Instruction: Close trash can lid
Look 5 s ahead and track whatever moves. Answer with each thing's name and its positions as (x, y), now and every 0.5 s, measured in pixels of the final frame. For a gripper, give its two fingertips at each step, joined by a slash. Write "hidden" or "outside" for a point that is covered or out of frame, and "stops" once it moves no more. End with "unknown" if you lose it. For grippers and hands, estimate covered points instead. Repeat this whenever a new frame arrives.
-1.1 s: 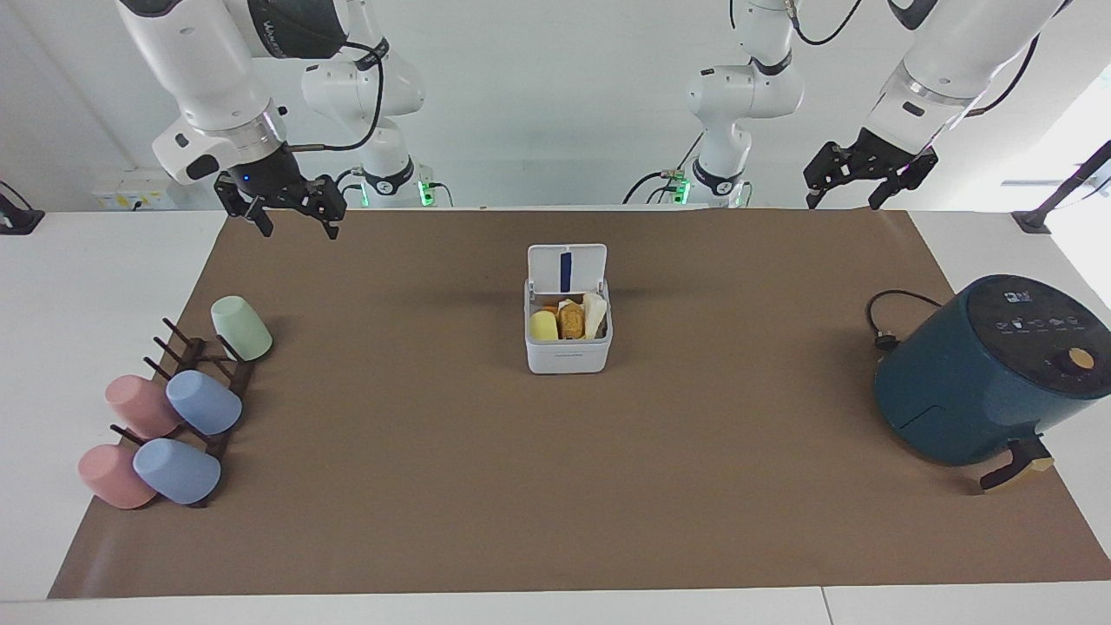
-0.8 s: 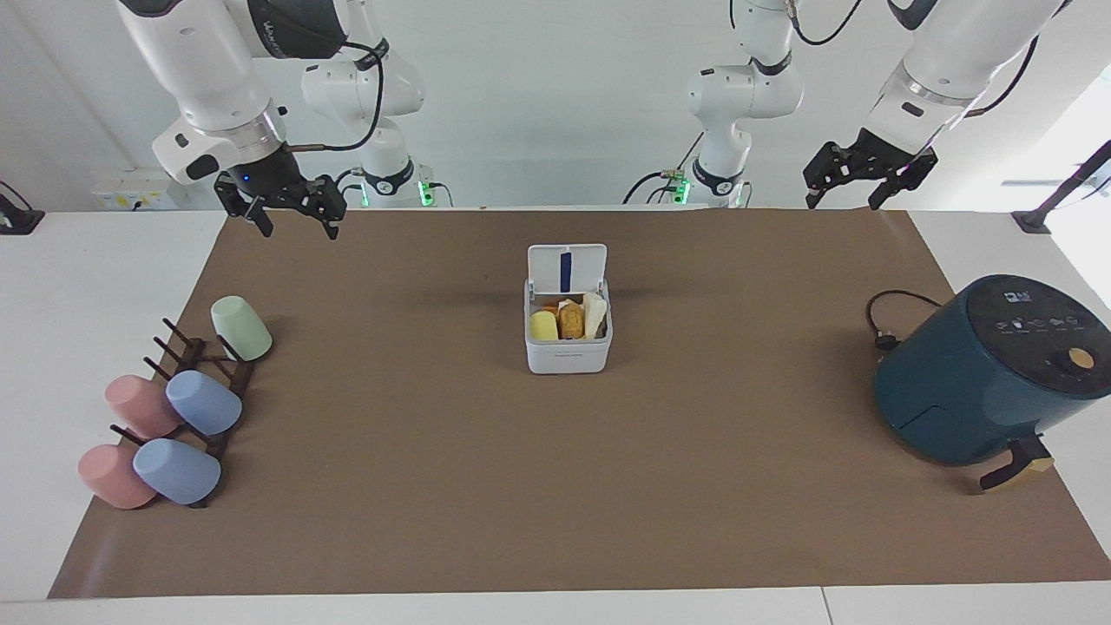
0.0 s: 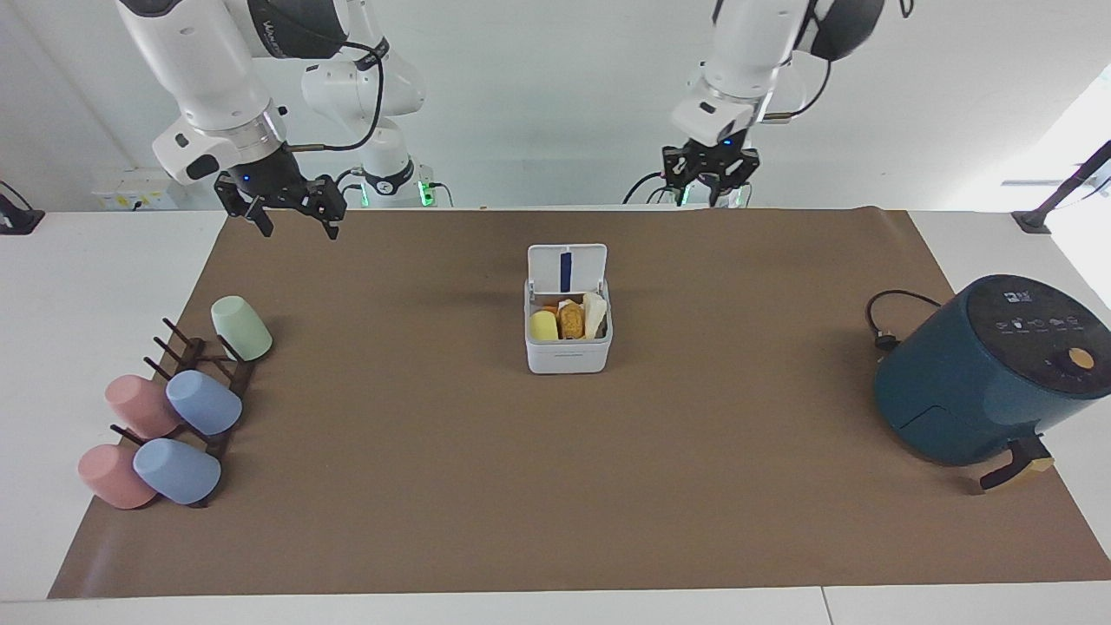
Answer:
white trash can lid: (566, 267) (566, 267) (566, 268) (568, 282) (568, 296) (568, 306) stops
robot's left gripper: (680, 203)/(712, 204) (577, 210)/(577, 210) (570, 242)/(571, 242) (574, 274)/(574, 274) (579, 306)/(579, 306) (582, 323)/(583, 323) (581, 326)/(582, 326) (579, 327)/(580, 327) (574, 331)/(574, 331) (584, 328)/(584, 328) (651, 305)/(662, 302)

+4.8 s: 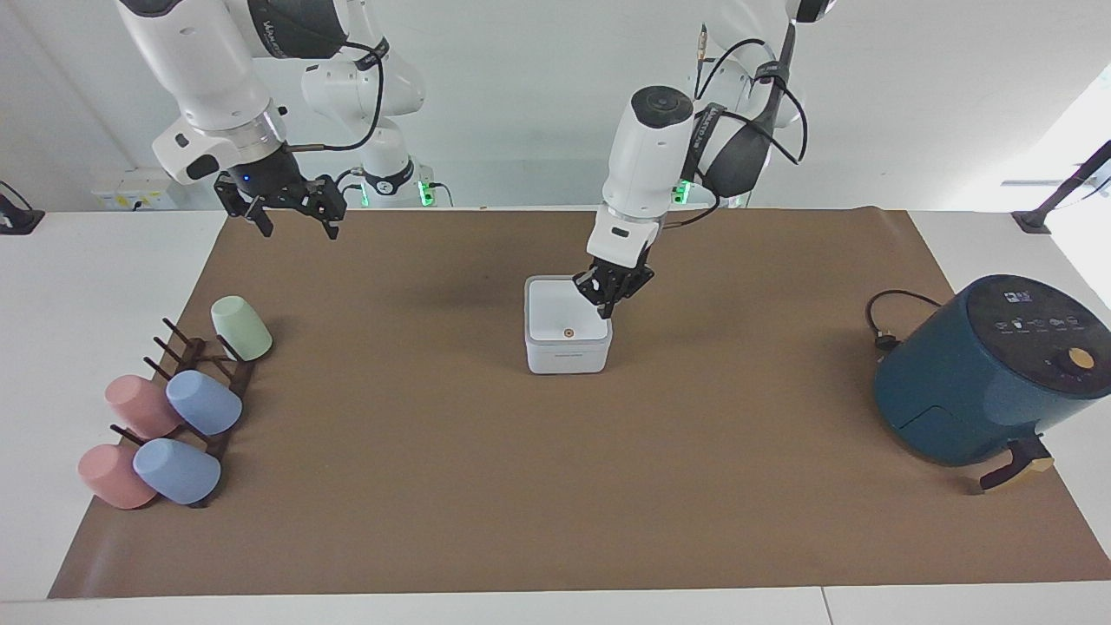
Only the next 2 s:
robot's left gripper: (604, 317)/(605, 317) (747, 286)/(781, 281) (822, 228)/(879, 226) (816, 217)/(874, 216) (806, 219)/(864, 220)

